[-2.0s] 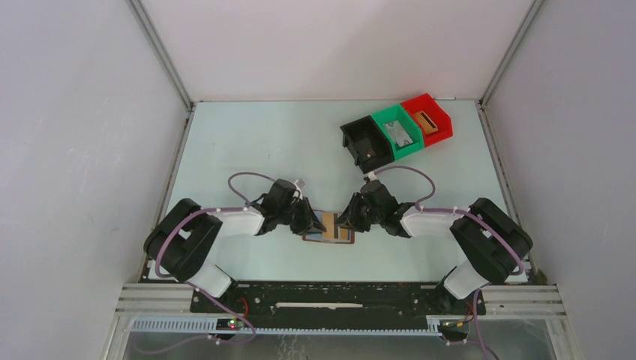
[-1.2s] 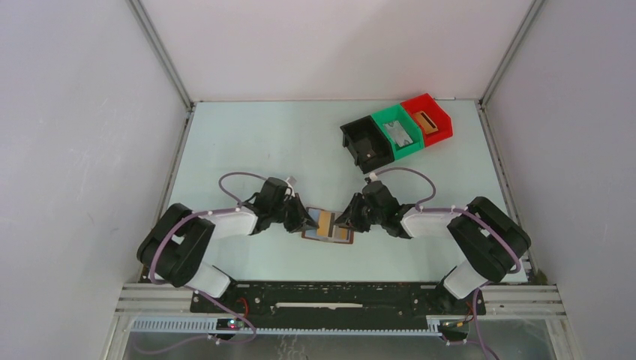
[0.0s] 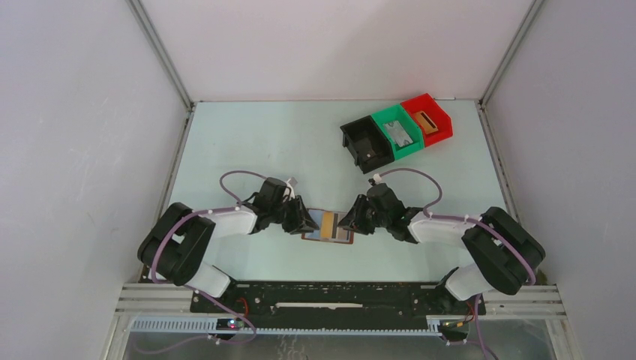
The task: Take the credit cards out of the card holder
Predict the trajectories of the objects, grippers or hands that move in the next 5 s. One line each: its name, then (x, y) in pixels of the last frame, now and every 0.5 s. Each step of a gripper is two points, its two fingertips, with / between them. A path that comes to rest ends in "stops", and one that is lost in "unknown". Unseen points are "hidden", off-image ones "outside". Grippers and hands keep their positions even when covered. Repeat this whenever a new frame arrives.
orange card with black stripe: (330, 225) (326, 225) (324, 223) (321, 223) (314, 213) (321, 202) (327, 190) (334, 179) (372, 118) hidden hidden
robot's left gripper: (314, 229)/(318, 227) (316, 228)/(319, 226) (321, 223)/(322, 223) (317, 224)/(317, 224) (310, 214)/(310, 214) (317, 197)/(317, 197) (319, 197)/(319, 197) (310, 203)/(317, 198) (301, 201)/(311, 197) stops
robot's right gripper: (339, 225)/(343, 227) (332, 225)/(335, 227) (330, 225)/(333, 227) (330, 225)/(333, 227) (334, 211)/(344, 218) (327, 202)/(332, 208) (325, 197)/(325, 199) (335, 185)/(335, 185) (407, 109)/(407, 109) (438, 115)/(438, 115) (429, 109)/(429, 109)

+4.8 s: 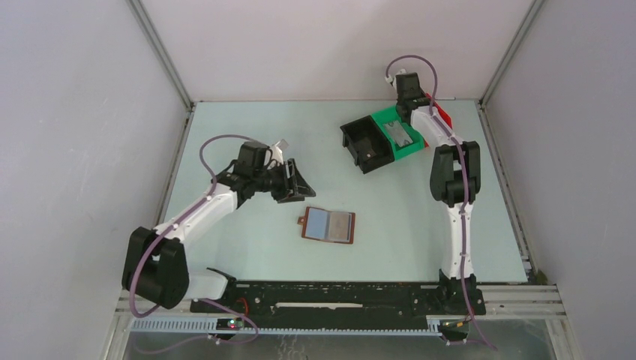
robot's left gripper: (305, 197)/(314, 193) (305, 200)/(315, 196) (306, 199)/(315, 195) (305, 198)/(315, 194) (311, 211)/(321, 208) (312, 220)/(323, 217) (311, 225)/(322, 221) stops
robot's right gripper: (432, 108)/(432, 108) (431, 113)/(431, 113) (429, 115)/(430, 114) (429, 113)/(431, 112) (411, 124)/(413, 124) (358, 228)/(362, 229) (341, 223)/(345, 225) stops

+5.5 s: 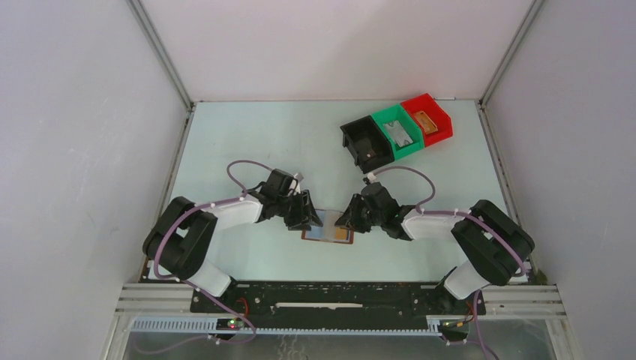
robot's left gripper: (312, 228)/(322, 224) (309, 226)/(319, 223) (297, 219)/(308, 216) (301, 215)/(311, 211) (319, 218)/(327, 215) (322, 225)/(328, 222) (322, 227)/(327, 224) (322, 228)/(327, 225) (322, 228)/(327, 225) (323, 227)/(325, 227) (322, 229)/(322, 229)
robot's right gripper: (336, 224)/(340, 226) (332, 225)/(335, 227) (310, 214)/(315, 215) (310, 222)/(316, 223) (334, 222)/(339, 224) stops

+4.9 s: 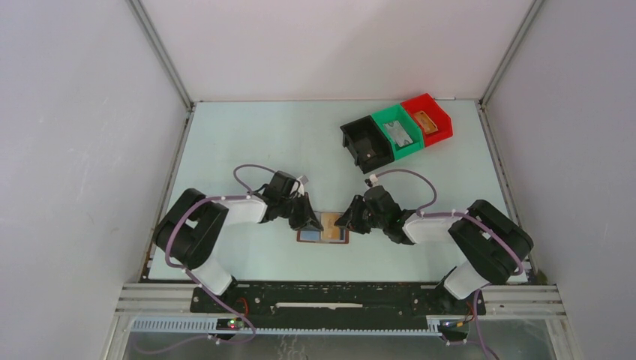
gold credit card: (331, 226) (329, 226) (327, 227) (327, 227) (327, 227) (325, 227) (325, 226) (324, 226) (319, 226) (315, 225) (313, 226)
robot's left gripper: (323, 229)/(323, 229) (318, 228)/(318, 228) (316, 229)/(316, 229) (316, 229)/(316, 229) (316, 230)/(316, 230) (314, 229)/(314, 229) (313, 227)/(313, 227) (312, 224)/(312, 224) (308, 226)/(308, 226) stops
robot's right gripper: (336, 224)/(340, 225) (335, 224)/(338, 225) (335, 223)/(339, 224) (330, 228)/(334, 230) (329, 227)/(332, 229) (327, 226)/(330, 228) (329, 225)/(331, 226) (329, 225)/(331, 226) (329, 225)/(331, 226) (334, 225)/(337, 227) (321, 216)/(325, 217)

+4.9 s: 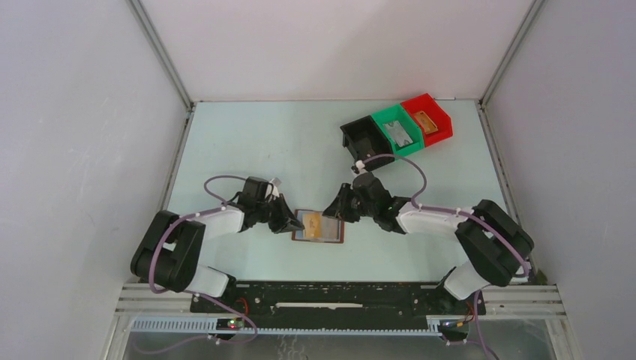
gold credit card: (313, 226) (310, 226) (309, 228) (309, 226) (311, 221) (314, 215) (363, 153) hidden hidden hidden (426, 122)
robot's left gripper: (303, 226)/(303, 226) (301, 228)/(301, 228) (301, 230)/(301, 230) (301, 230)/(301, 230) (299, 227)/(299, 227) (297, 223)/(297, 223) (284, 190)/(289, 188) (284, 193)/(289, 191) (287, 196)/(292, 194) (290, 192)/(295, 190) (292, 194)/(297, 192)
robot's right gripper: (324, 214)/(327, 215) (317, 225)/(321, 226) (314, 224)/(318, 226) (314, 225)/(314, 225) (310, 229)/(310, 229) (313, 217)/(313, 217) (356, 161)/(356, 161) (433, 125)/(433, 125) (418, 118)/(418, 118) (417, 109)/(417, 109) (428, 116)/(428, 116)

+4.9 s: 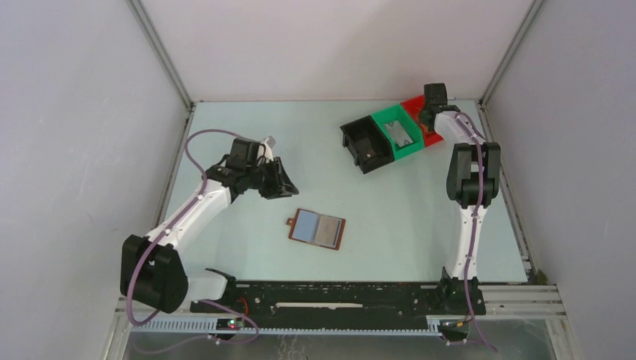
robot's left gripper: (292, 193)/(297, 191) (293, 188)/(298, 187) (294, 188)/(298, 187) (292, 184)/(297, 183) (290, 193)/(295, 192) (293, 208)/(298, 206) (295, 219)/(299, 217) (296, 220)/(300, 218) (297, 220)/(301, 218) (297, 221)/(302, 219) (302, 232)/(307, 230)
robot's right gripper: (427, 113)/(427, 113) (430, 119)/(430, 119) (428, 113)/(426, 117) (426, 106)/(424, 110) (417, 79)/(418, 88) (341, 206)/(352, 211) (326, 224)/(337, 229) (324, 225)/(334, 230) (318, 224)/(327, 228) (330, 227)/(340, 233) (334, 226)/(343, 233)

